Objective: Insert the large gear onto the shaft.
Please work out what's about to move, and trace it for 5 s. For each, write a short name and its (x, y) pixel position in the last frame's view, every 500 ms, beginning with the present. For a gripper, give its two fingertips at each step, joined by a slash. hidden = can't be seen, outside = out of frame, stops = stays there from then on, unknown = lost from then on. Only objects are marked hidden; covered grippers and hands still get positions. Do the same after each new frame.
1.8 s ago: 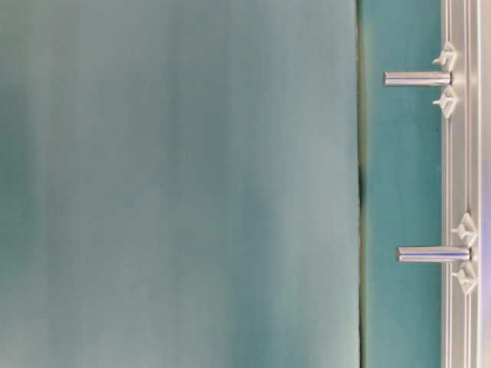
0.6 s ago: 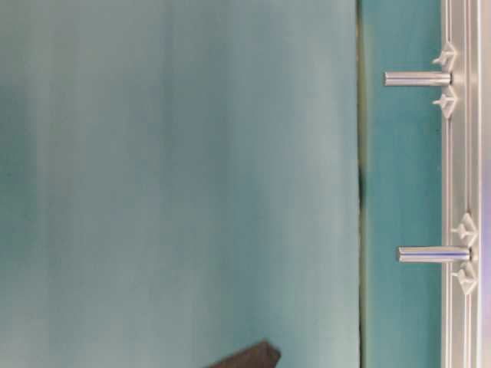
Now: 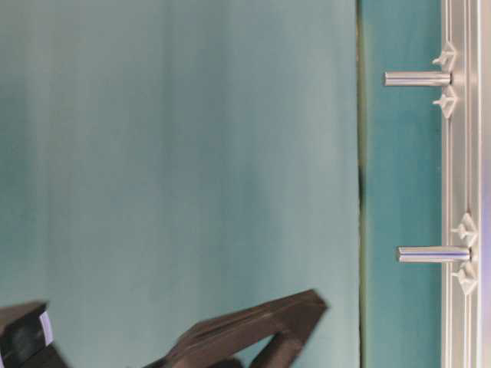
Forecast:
black robot gripper: (323, 300)/(315, 294) (476, 299)/(430, 274) outside outside outside outside outside outside outside outside outside

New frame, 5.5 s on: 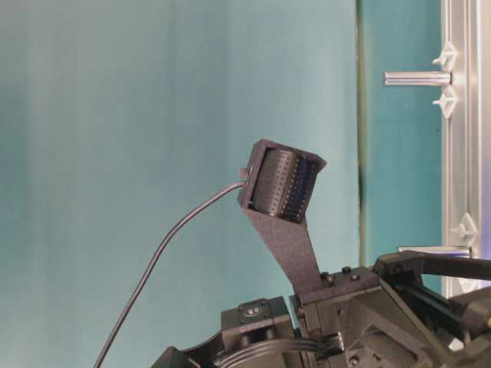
large blue gear: hidden hidden hidden hidden (404, 239) (270, 184) (249, 108) (305, 91) (361, 74) (385, 64) (384, 67)
black robot gripper: outside outside outside outside (388, 262)/(354, 232) (260, 203)/(242, 184) (241, 122)/(229, 117) (299, 102)/(286, 99) (357, 81)/(343, 80) (381, 66)/(367, 67) (381, 68)/(367, 71)

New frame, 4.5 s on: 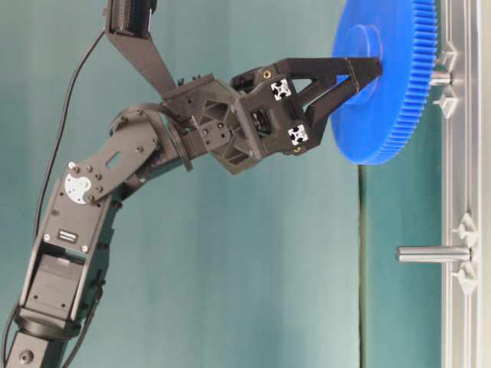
large blue gear: (385, 64) (384, 67) (384, 70) (394, 67) (396, 64) (391, 67) (390, 73) stops
black robot gripper: (381, 66)/(367, 67) (381, 68)/(367, 71) (381, 68)/(367, 72) (391, 63)/(375, 68) (392, 61)/(376, 66) (387, 64)/(372, 69) (387, 70)/(372, 75) (387, 76)/(371, 80) (386, 70)/(371, 76) (385, 64)/(371, 72) (384, 64)/(368, 72)

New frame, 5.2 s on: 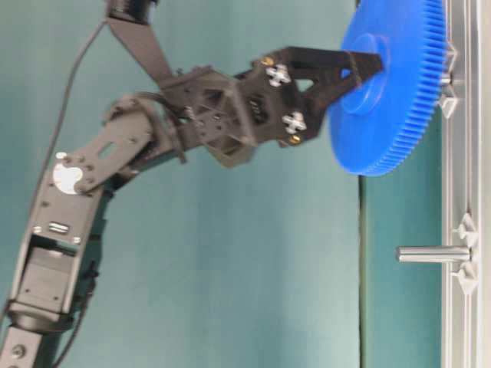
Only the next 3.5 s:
large blue gear: (388, 74) (389, 75) (406, 76) (422, 77) (439, 78) stops
black robot gripper: (382, 63)/(366, 71) (367, 71)/(348, 77) (333, 84)/(318, 89) (299, 98)/(288, 101) (266, 112)/(258, 113) (223, 163)/(217, 162) (207, 200)/(201, 196) (206, 215)/(199, 211)

